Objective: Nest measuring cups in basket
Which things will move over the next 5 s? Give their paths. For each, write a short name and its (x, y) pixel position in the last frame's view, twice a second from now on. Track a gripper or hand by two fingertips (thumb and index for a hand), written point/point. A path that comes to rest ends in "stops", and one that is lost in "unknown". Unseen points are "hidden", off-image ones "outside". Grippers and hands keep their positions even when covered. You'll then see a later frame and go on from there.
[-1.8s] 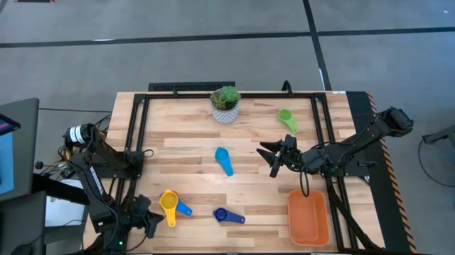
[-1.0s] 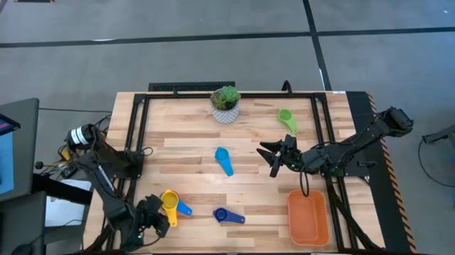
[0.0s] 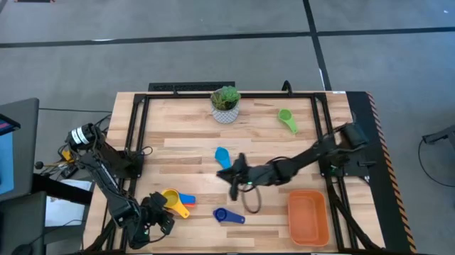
robot's left gripper: (174, 215)/(174, 216) (178, 210)/(179, 211) (179, 209)/(179, 210) (180, 208)/(180, 208) (180, 208)/(180, 208) (179, 210)/(180, 211) (187, 202)/(187, 203) (194, 190)/(194, 191) (195, 187)/(196, 188) (197, 181)/(198, 182) (198, 178)/(199, 179)
robot's right gripper: (215, 175)/(216, 172) (196, 185)/(196, 185) (191, 189)/(191, 189) (192, 201)/(192, 201) (192, 203)/(192, 203) (201, 192)/(201, 191) (226, 174)/(227, 174) (247, 163)/(247, 163) (259, 158)/(260, 157) stops

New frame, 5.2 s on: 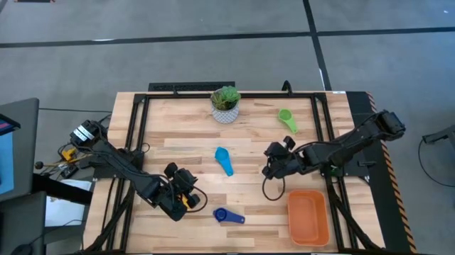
robot's right gripper: (263, 153)/(265, 152) (275, 136)/(277, 134) (285, 124)/(289, 121) (284, 115)/(290, 113) (282, 118)/(287, 116) (281, 118)/(284, 116) (286, 115)/(293, 113) (287, 117)/(290, 116) (287, 117)/(289, 116) stops

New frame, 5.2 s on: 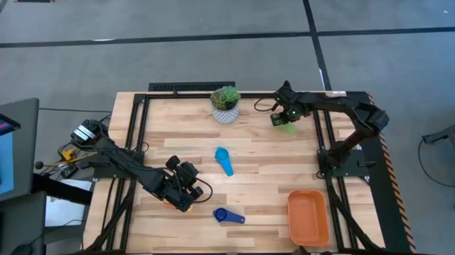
green measuring cup: (282, 125) (279, 125) (250, 133) (220, 158) (209, 163) (207, 165) (197, 172) (181, 189) (171, 197) stops
robot's left gripper: (199, 170)/(199, 171) (199, 171)/(199, 172) (202, 170)/(202, 171) (207, 175)/(208, 177) (208, 175)/(211, 183) (209, 175)/(209, 176) (204, 187)/(204, 187) (172, 214)/(172, 214) (170, 218)/(170, 218) (169, 218)/(169, 218) (165, 223)/(166, 225)
robot's right gripper: (282, 121)/(287, 119) (280, 121)/(280, 121) (252, 126)/(252, 126) (216, 156)/(216, 156) (206, 159)/(206, 159) (207, 160)/(207, 160) (206, 177)/(206, 171) (207, 182)/(206, 175) stops

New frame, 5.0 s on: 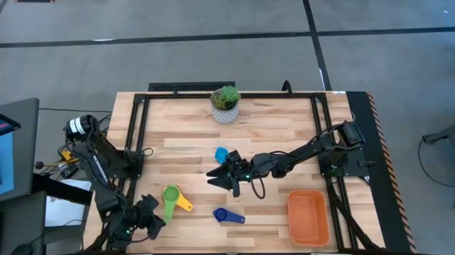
robot's left gripper: (165, 223)/(166, 225) (160, 217)/(162, 219) (168, 212)/(170, 214) (177, 205)/(179, 208) (179, 203)/(181, 205) (180, 201)/(182, 204) (182, 200)/(184, 203) (186, 191)/(188, 194) (192, 172)/(195, 175) (207, 152)/(210, 156) (209, 137)/(214, 141)
robot's right gripper: (207, 182)/(206, 175) (207, 183)/(207, 176) (207, 183)/(207, 176) (211, 182)/(213, 176) (199, 189)/(201, 185) (195, 194)/(197, 189) (211, 173)/(213, 169) (229, 161)/(231, 157) (235, 154)/(239, 148) (253, 158)/(257, 153) (262, 160)/(264, 155)

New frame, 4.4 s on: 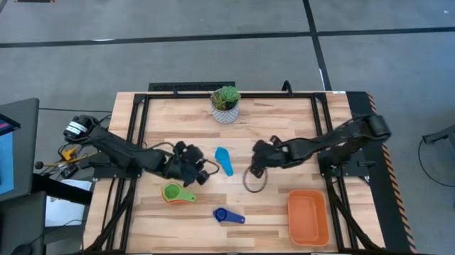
yellow measuring cup: (176, 193) (176, 193) (176, 193) (176, 193) (176, 193) (176, 193) (176, 193) (176, 193) (174, 195) (172, 190) (170, 183)
orange measuring cup: (175, 195) (175, 195) (175, 195) (175, 195) (175, 195) (175, 195) (175, 195) (175, 195) (173, 192) (170, 184) (168, 178)
green measuring cup: (176, 193) (176, 193) (176, 193) (176, 193) (176, 193) (176, 193) (176, 193) (176, 193) (175, 196) (172, 192) (171, 186)
light blue measuring cup: (224, 159) (224, 159) (224, 159) (222, 160) (220, 160) (215, 164) (196, 180) (177, 196) (170, 206) (167, 208) (165, 201)
hand on the left: outside outside outside outside outside outside outside (373, 18)/(370, 25) (356, 45)/(351, 49) (386, 107)/(379, 114) (401, 169)/(392, 171)
robot's left gripper: (205, 156)/(207, 159) (208, 136)/(213, 140) (218, 145)/(222, 149) (215, 145)/(219, 149) (215, 149)/(216, 150) (214, 152)/(214, 152) (194, 169)/(194, 169) (173, 188)/(173, 188) (163, 191)/(163, 191) (161, 195)/(161, 195) (160, 190)/(160, 190)
robot's right gripper: (252, 157)/(256, 152) (260, 160)/(263, 156) (265, 156)/(268, 150) (267, 156)/(269, 151) (267, 156)/(269, 152) (267, 156)/(269, 152) (266, 155)/(268, 151) (265, 153)/(267, 149) (265, 153)/(267, 149) (257, 154)/(259, 151) (257, 152)/(259, 148)

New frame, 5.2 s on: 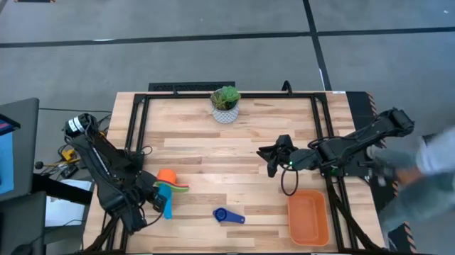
yellow measuring cup: (170, 183) (170, 183) hidden hidden hidden hidden (173, 175) (174, 182) (176, 188) (178, 190) (181, 191)
orange measuring cup: (168, 178) (168, 178) (168, 178) (168, 178) (168, 178) (168, 178) (175, 171) (175, 180) (177, 188) (178, 190) (181, 193)
green measuring cup: (171, 186) (171, 186) (171, 186) (171, 186) (171, 186) (171, 186) (172, 178) (173, 184) (176, 190) (178, 191) (181, 191)
robot's left gripper: (159, 187)/(159, 187) (161, 182)/(161, 182) (157, 175)/(157, 175) (157, 175)/(157, 175) (157, 175)/(157, 175) (157, 174)/(157, 174) (155, 175)/(155, 175) (158, 175)/(158, 175) stops
robot's right gripper: (256, 152)/(259, 149) (231, 174)/(232, 168) (202, 192)/(203, 180) (182, 189)/(184, 177) (180, 190)/(182, 178) (182, 192)/(184, 181) (183, 195)/(184, 193) (185, 209)/(185, 208) (185, 208)/(186, 205) (191, 209)/(193, 204) (203, 192)/(205, 184)

